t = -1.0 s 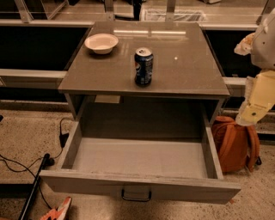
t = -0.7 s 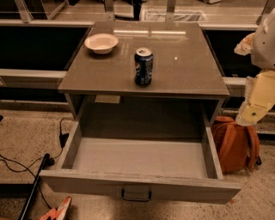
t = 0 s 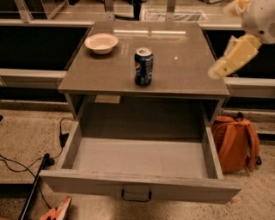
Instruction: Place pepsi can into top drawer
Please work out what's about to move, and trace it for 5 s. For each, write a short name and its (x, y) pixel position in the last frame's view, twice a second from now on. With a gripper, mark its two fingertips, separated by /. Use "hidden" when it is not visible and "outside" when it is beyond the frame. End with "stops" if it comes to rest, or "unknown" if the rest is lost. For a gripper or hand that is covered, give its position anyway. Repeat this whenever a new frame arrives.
blue pepsi can: (144, 67) (144, 67) (144, 67) (144, 67) (144, 67) (144, 67) (144, 67) (143, 67) (140, 67) (140, 67) (156, 78)
robot gripper with yellow fingers: (211, 74)/(225, 9) (171, 58)/(194, 8) (149, 52)/(175, 12) (137, 54)/(163, 18) (134, 64)/(159, 29) (131, 74)/(154, 40) (130, 77)/(153, 43) (130, 68)/(147, 47) (132, 63)/(144, 49) (132, 63)/(143, 46) (149, 73)/(156, 53)

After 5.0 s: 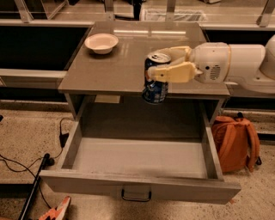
blue pepsi can: (156, 78) (158, 86) (165, 110) (167, 119) (171, 125) (178, 138) (180, 145) (178, 149) (177, 152) (176, 150) (176, 150)
robot gripper with yellow fingers: (149, 73)/(156, 53) (151, 82)/(158, 62) (160, 110)/(165, 89) (163, 120)/(168, 99) (167, 127)/(172, 105) (175, 143)/(179, 121) (177, 150)/(180, 128) (175, 153)/(177, 131) (173, 156)/(175, 134) (175, 157)/(177, 129) (185, 171)/(183, 122)

